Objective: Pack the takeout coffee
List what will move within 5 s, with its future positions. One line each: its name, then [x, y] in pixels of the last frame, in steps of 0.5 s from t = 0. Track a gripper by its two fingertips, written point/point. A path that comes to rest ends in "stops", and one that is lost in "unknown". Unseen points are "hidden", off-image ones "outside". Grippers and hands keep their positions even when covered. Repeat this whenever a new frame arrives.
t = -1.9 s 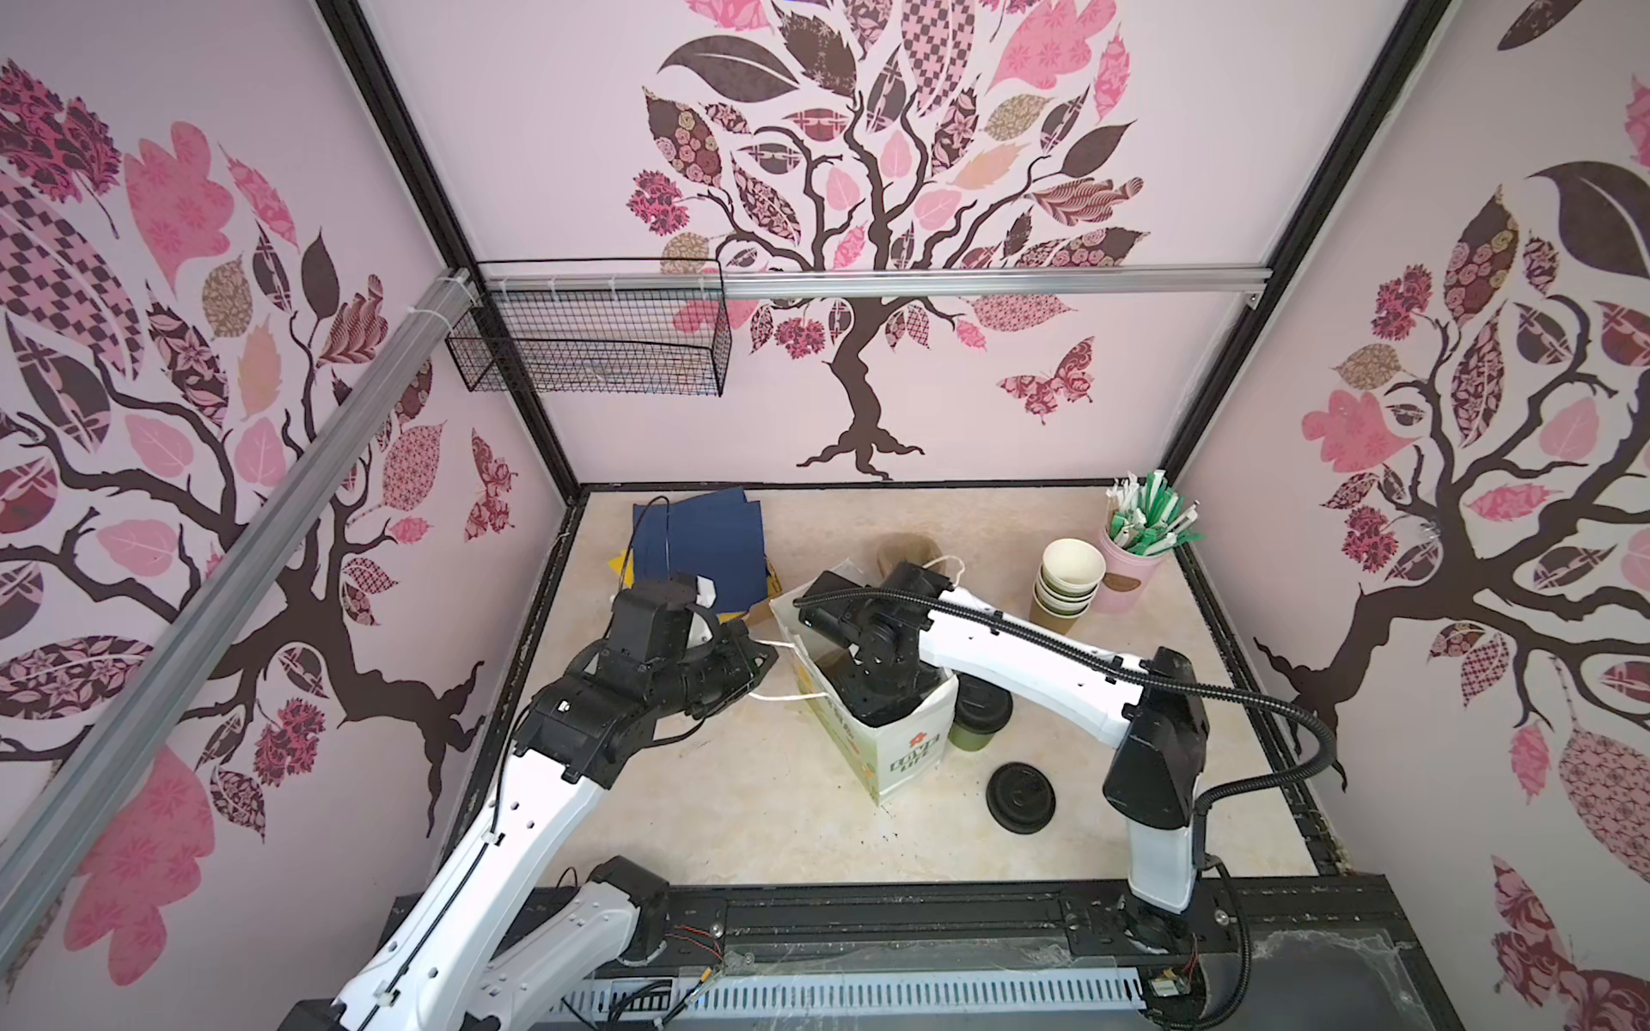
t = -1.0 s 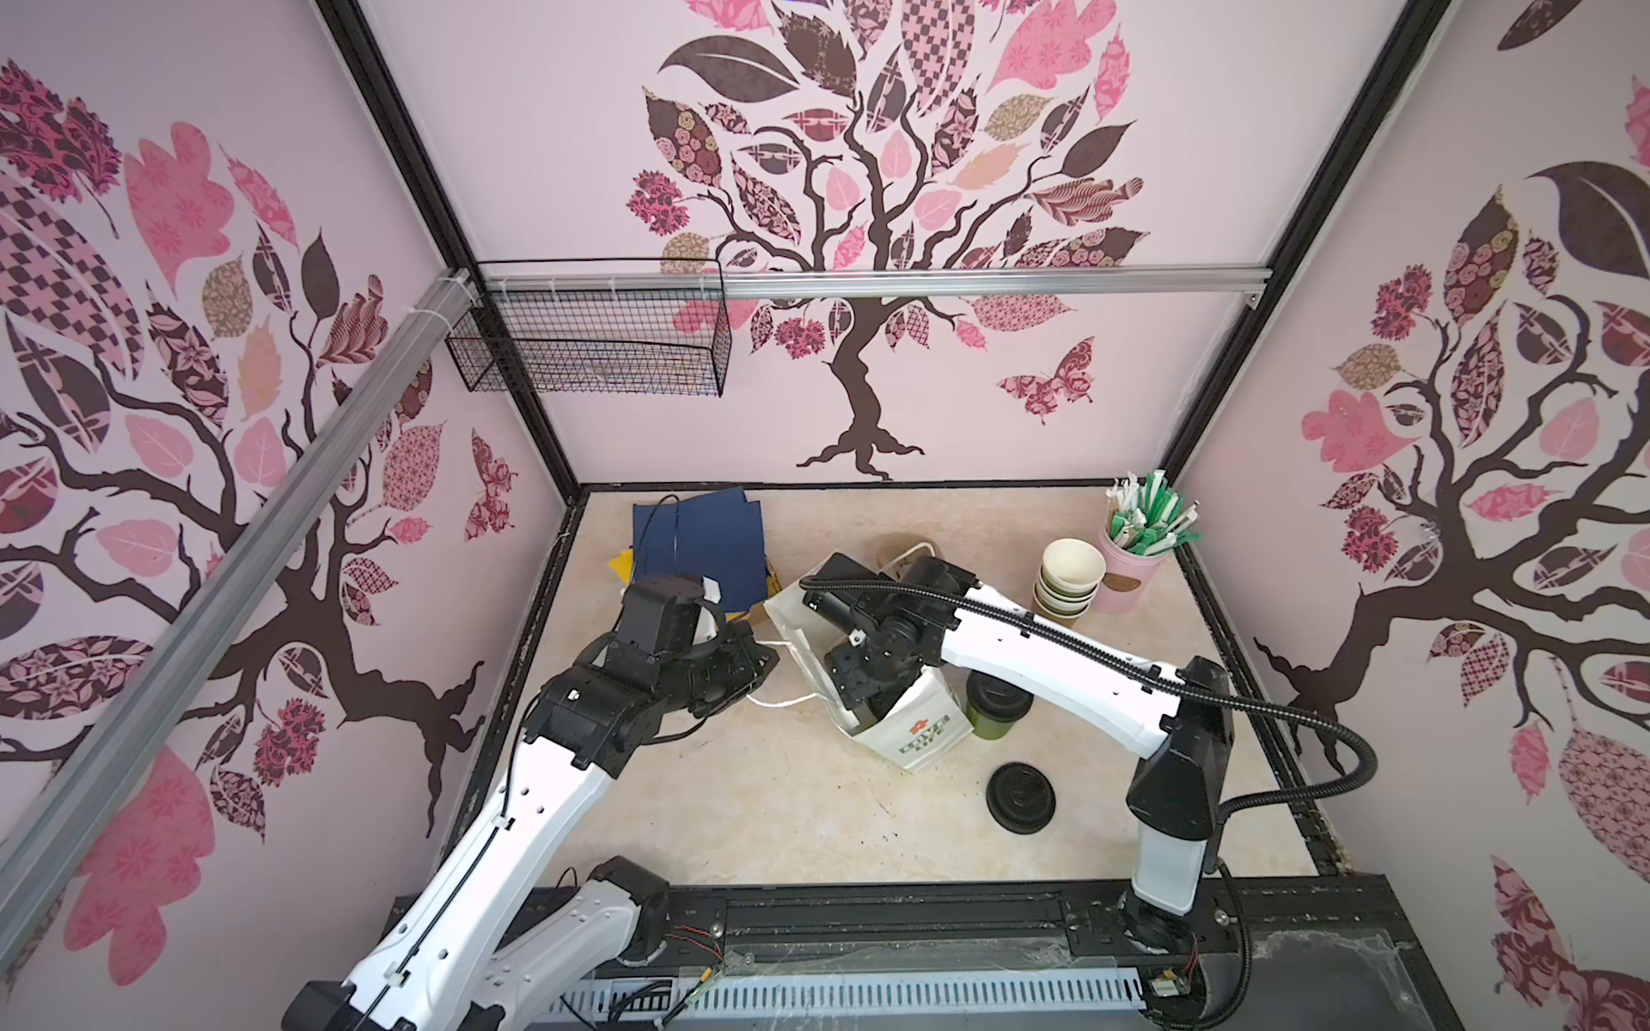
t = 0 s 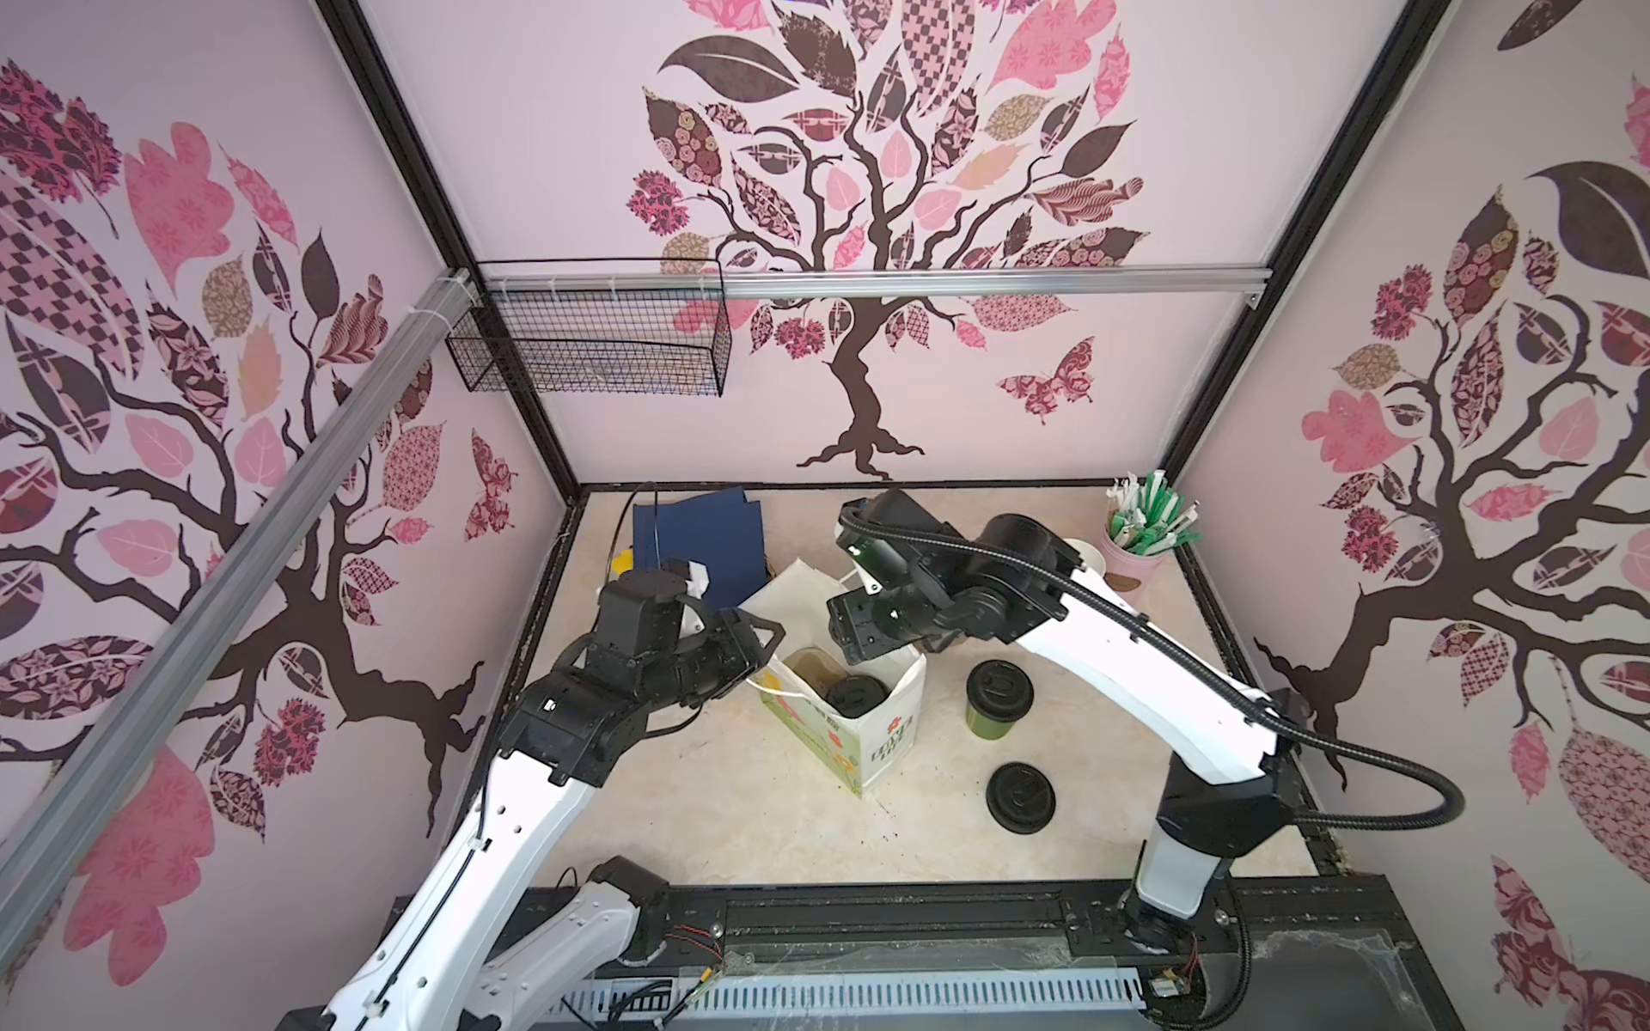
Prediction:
green cup with black lid: [853, 701] [844, 709] [838, 714] [838, 714] [836, 712] [837, 705] [844, 712] [846, 714] [848, 717] [836, 689] [828, 668]
brown cardboard cup carrier: [833, 688] [826, 693] [822, 696] [822, 696] [820, 694] [818, 691] [817, 700] [814, 706] [812, 711] [803, 699] [797, 690]
robot's left gripper: [762, 647]/[782, 631] [696, 616]/[740, 599] [711, 553]/[761, 560] [759, 561]/[793, 583] [774, 568]/[777, 569] [766, 573]/[768, 574] [761, 600]/[763, 600] [754, 620]/[756, 619] [742, 630]/[743, 629] [672, 634]/[726, 603] [704, 585]/[762, 596]
robot's right gripper: [831, 633]/[881, 614] [898, 654]/[955, 649] [896, 679]/[950, 672] [910, 668]/[965, 662] [917, 667]/[972, 662] [919, 668]/[973, 663] [898, 675]/[952, 670] [884, 694]/[933, 684] [892, 686]/[905, 683] [886, 623]/[888, 622] [872, 601]/[874, 600]

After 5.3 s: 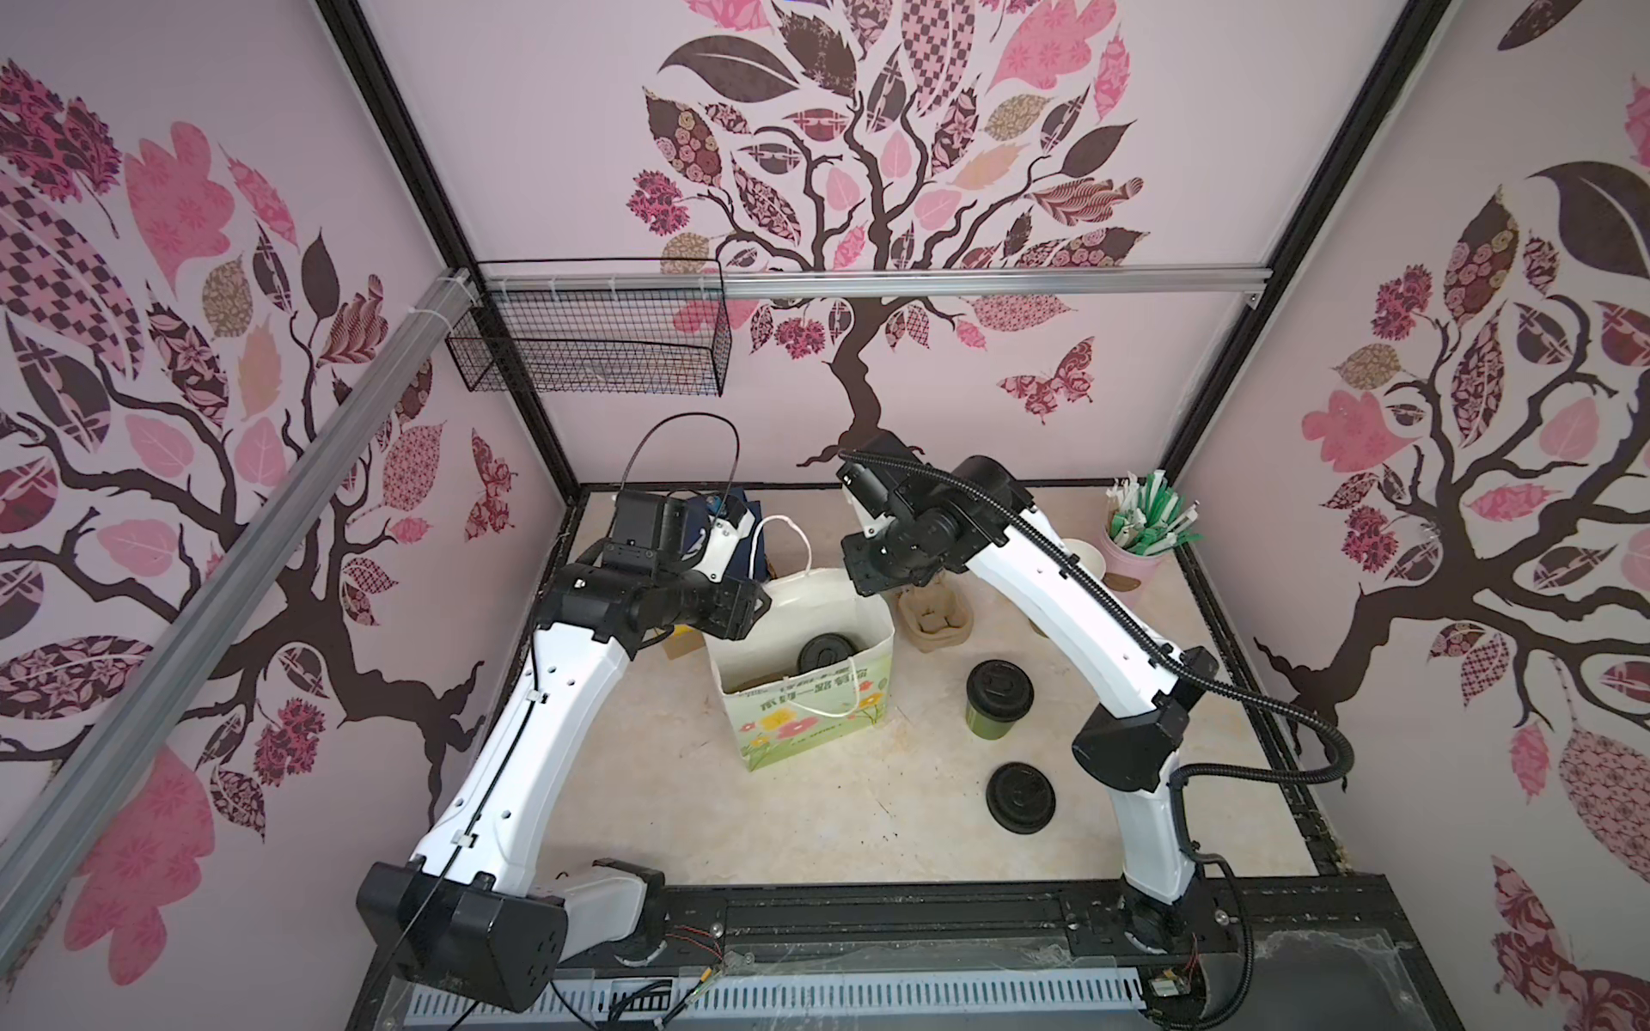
printed paper bag: [802, 668] [805, 664] [809, 660] [813, 660] [815, 664] [815, 665] [820, 665] [827, 665] [863, 668] [945, 675] [941, 672]
green cup with black lid: [828, 665] [825, 658] [823, 651] [820, 651] [822, 652] [822, 652] [822, 652] [822, 652] [822, 652] hidden [910, 657]
robot's left gripper: [727, 587]/[766, 603] [759, 583]/[763, 586] [761, 586]/[762, 586] [778, 609]/[780, 609] [748, 622]/[773, 605] [722, 608]/[768, 587] [731, 617]/[775, 603] [723, 614]/[771, 600] [714, 604]/[765, 584] [721, 613]/[768, 589] [776, 630]/[817, 610]
robot's right gripper: [853, 578]/[876, 571] [892, 623]/[931, 618] [899, 630]/[936, 637] [896, 585]/[940, 595] [866, 611]/[917, 616] [858, 621]/[896, 620] [862, 617]/[885, 614] [876, 613]/[884, 611] [848, 594]/[902, 580] [882, 589]/[936, 581] [914, 527]/[971, 522]

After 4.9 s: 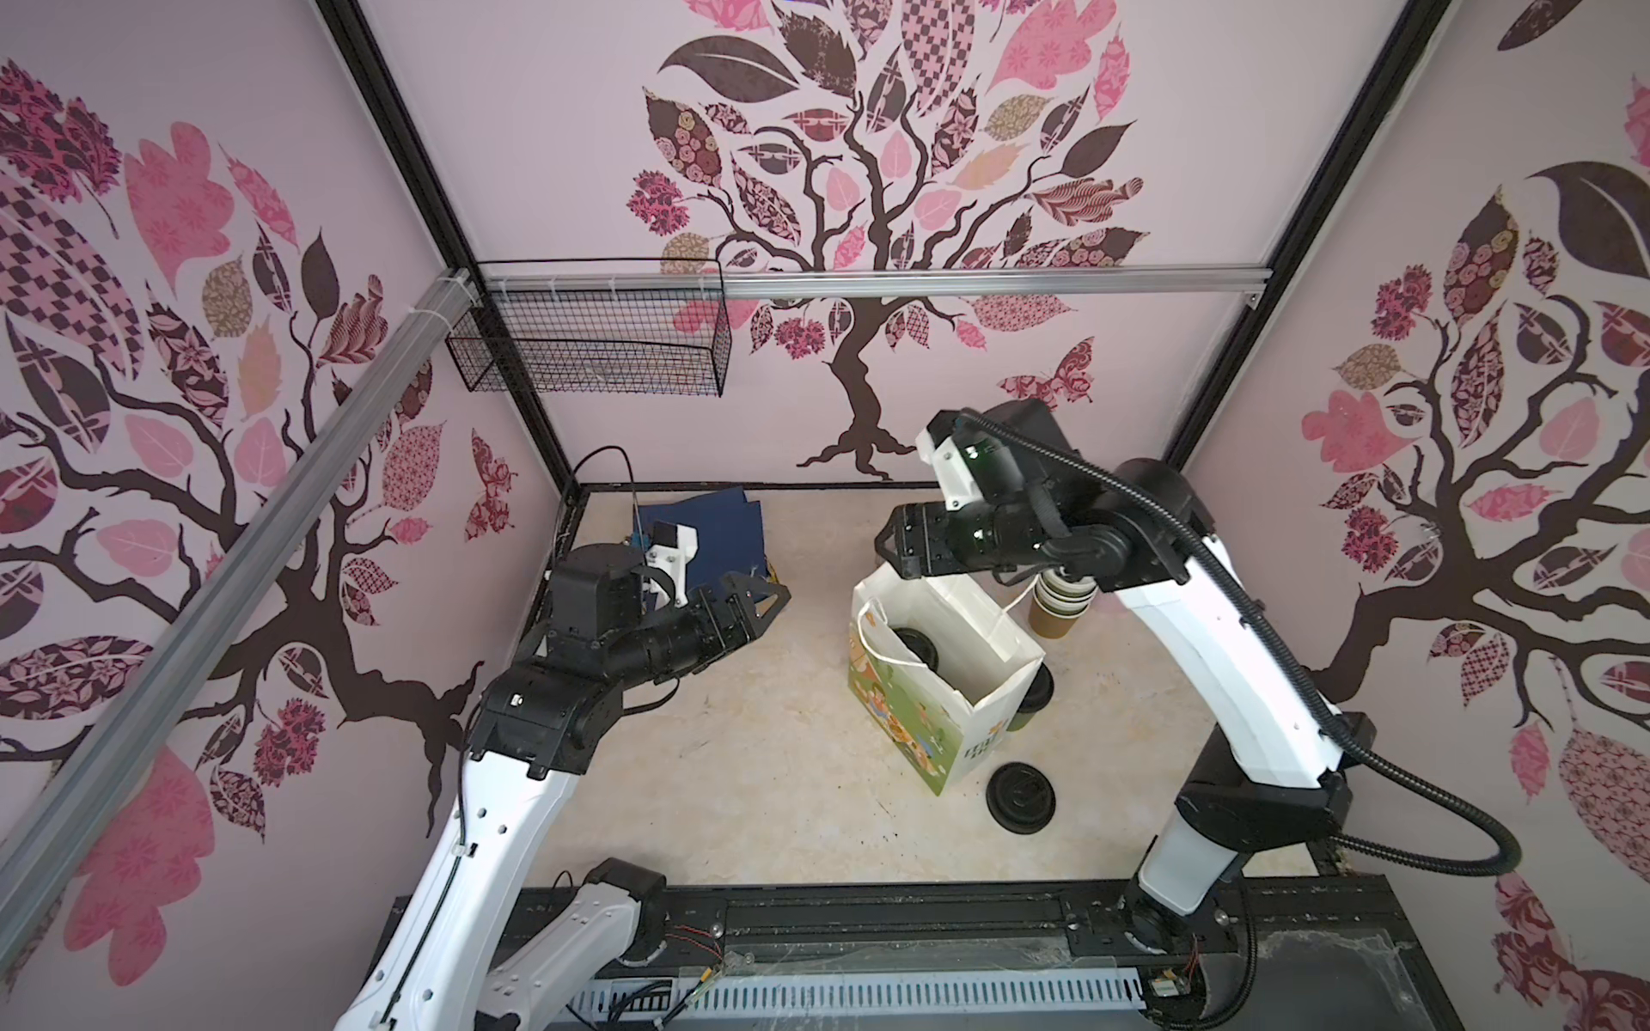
robot's left gripper: [747, 620]/[787, 595] [831, 634]/[878, 622] [869, 623]/[879, 620] [832, 596]/[834, 596] [830, 598]/[832, 597] [824, 596]/[837, 592] stops
robot's right gripper: [877, 546]/[930, 542] [1024, 615]/[1080, 625] [983, 638]/[1022, 647] [945, 665]/[981, 672] [1053, 615]/[1107, 630] [1018, 669]/[1079, 688] [995, 675]/[1059, 688] [999, 679]/[1060, 686] stops

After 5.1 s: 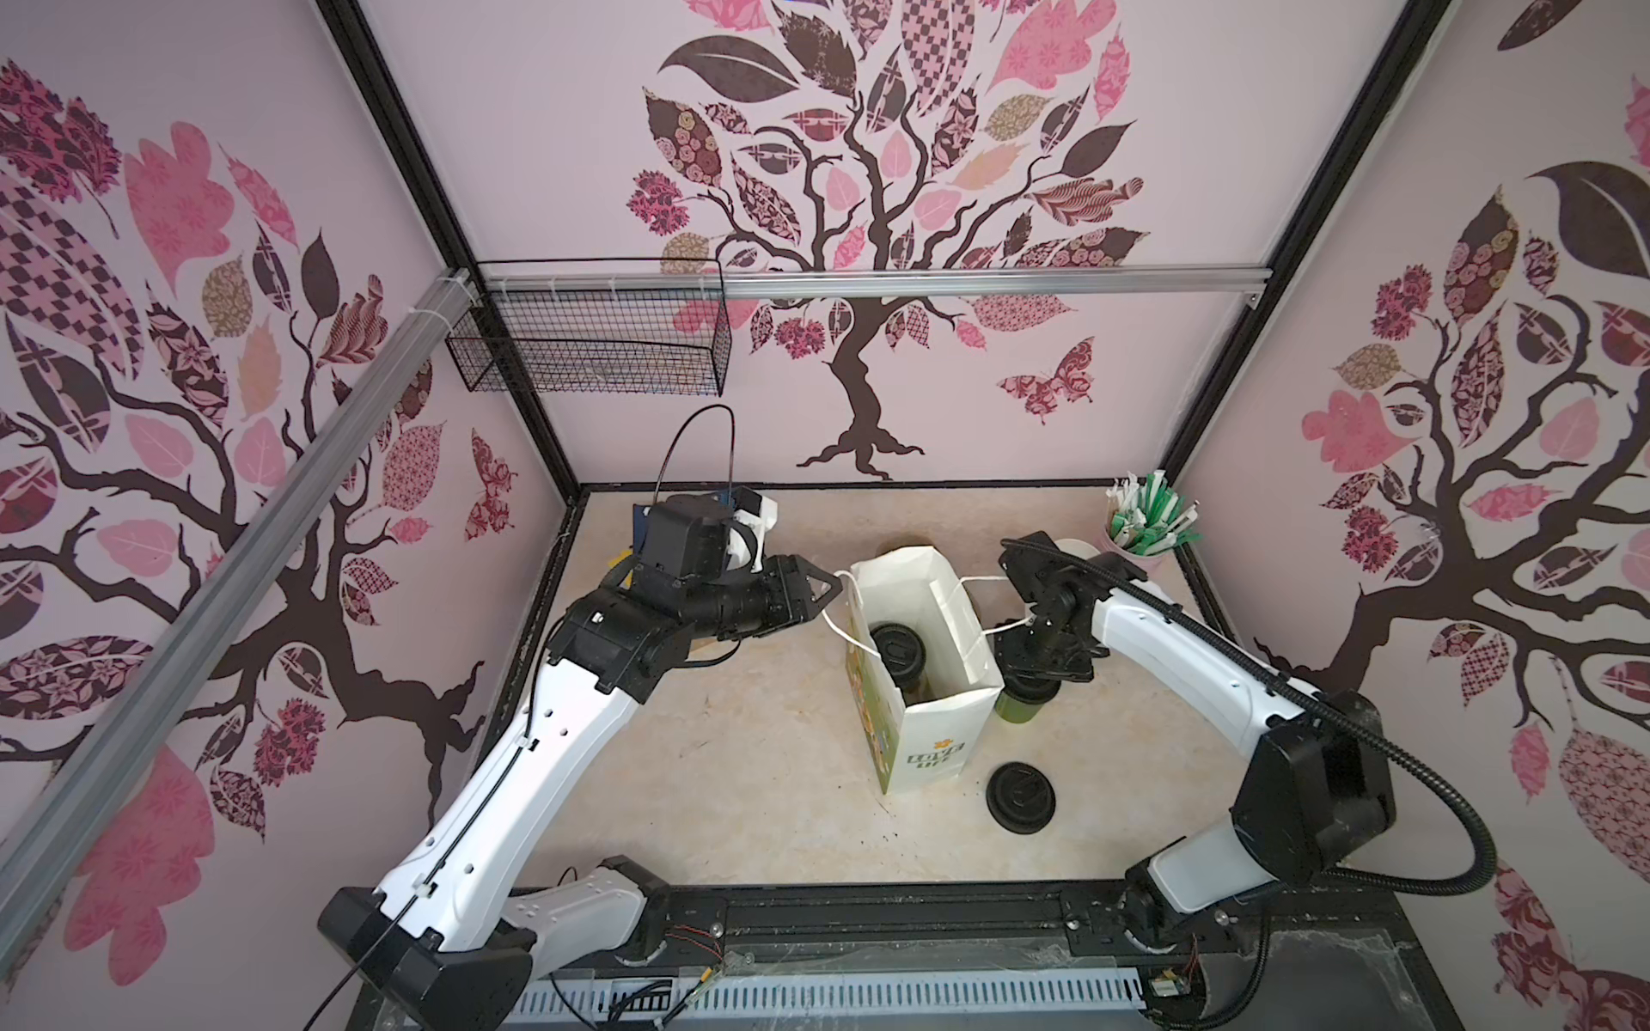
green cup with black lid: [1023, 686] [1023, 686] [1063, 685] [1081, 667] [1071, 655] [1054, 642] [968, 627] [932, 635] [928, 651] [932, 666] [934, 676]
robot's left gripper: [814, 595]/[839, 585] [813, 596]/[841, 585] [817, 597]/[849, 584] [820, 597]/[850, 586] [823, 599]/[852, 588] [825, 600]/[853, 589] [827, 608]/[849, 600] [834, 616]/[837, 614] [842, 625]/[843, 625] [844, 637]/[845, 636] [836, 644]/[848, 636]
robot's right gripper: [1002, 669]/[1055, 674] [1004, 669]/[1054, 674] [1044, 669]/[1100, 677] [1070, 650]/[1131, 661] [1103, 644]/[1159, 653] [1072, 638]/[1116, 638] [958, 628]/[1001, 617] [933, 621]/[982, 612] [908, 656]/[958, 644] [906, 669]/[955, 656] [906, 682]/[955, 668]

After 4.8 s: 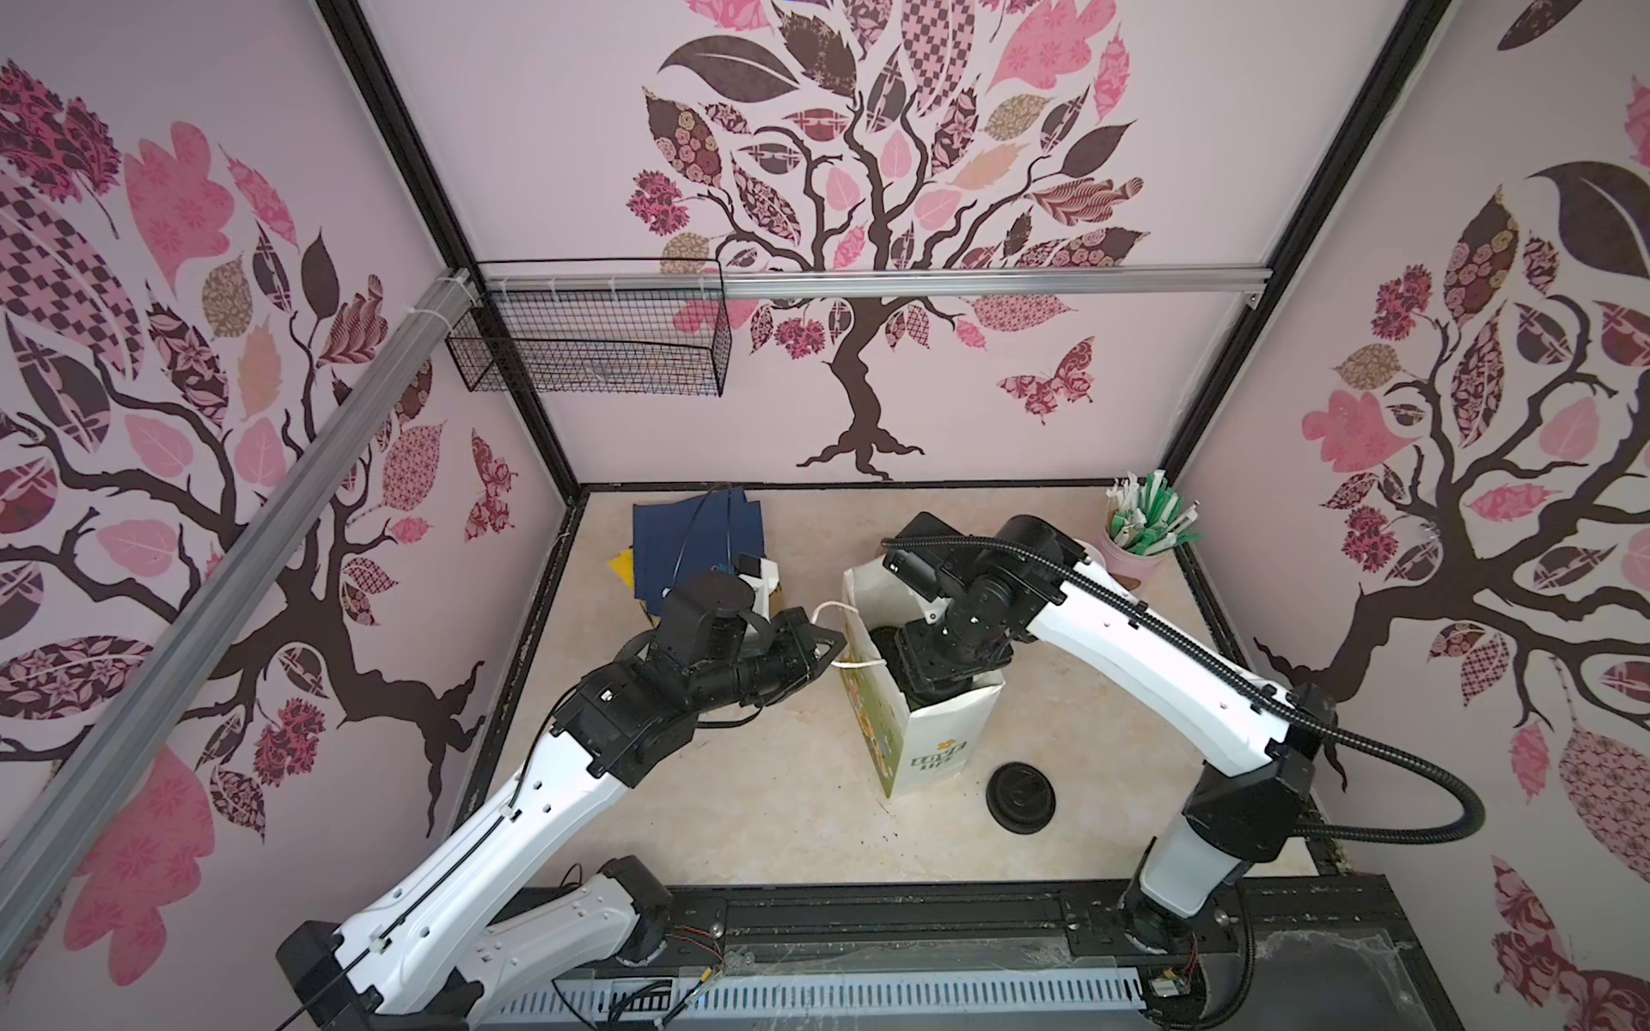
robot's right gripper: [910, 679]/[959, 665] [902, 686]/[950, 671] [898, 690]/[945, 675] [895, 696]/[941, 682] [894, 700]/[939, 687] [891, 704]/[936, 692] stops

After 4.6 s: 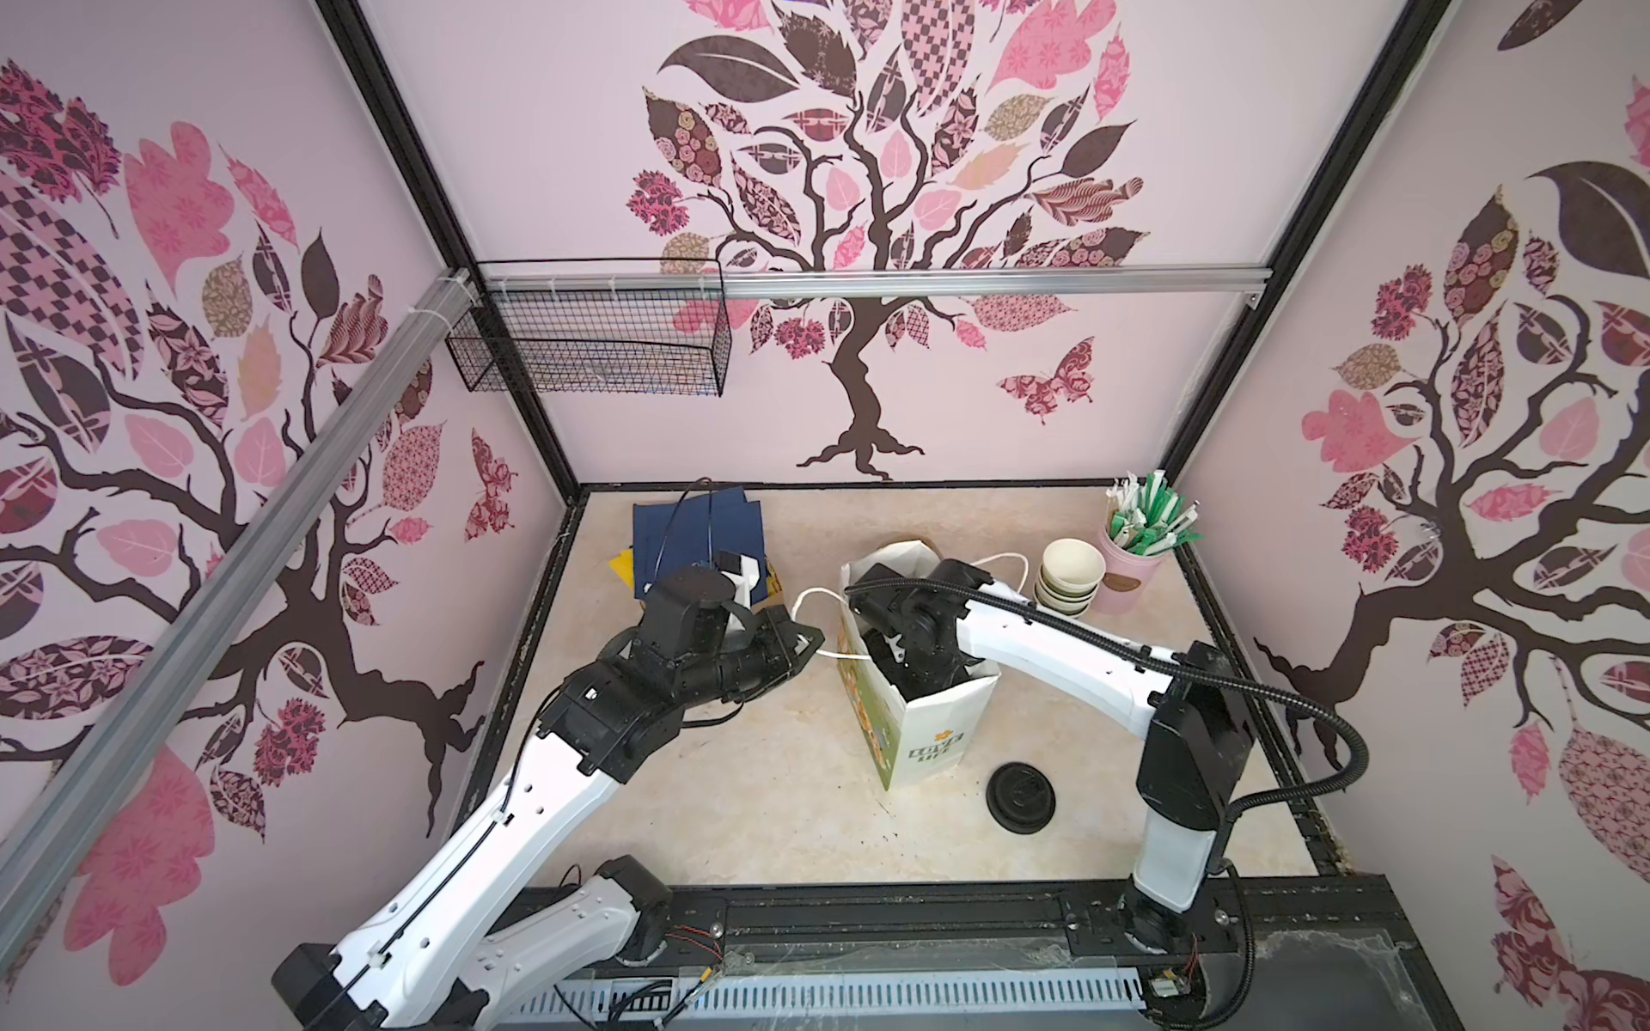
robot's right gripper: [894, 721]/[938, 708] [891, 714]/[936, 700] [885, 702]/[942, 685] [887, 693]/[945, 676] [894, 689]/[949, 672] [894, 694]/[954, 671] [891, 690]/[948, 673] [895, 690]/[943, 675] [895, 693]/[939, 676] [883, 665]/[934, 645] [962, 580]/[1021, 575]

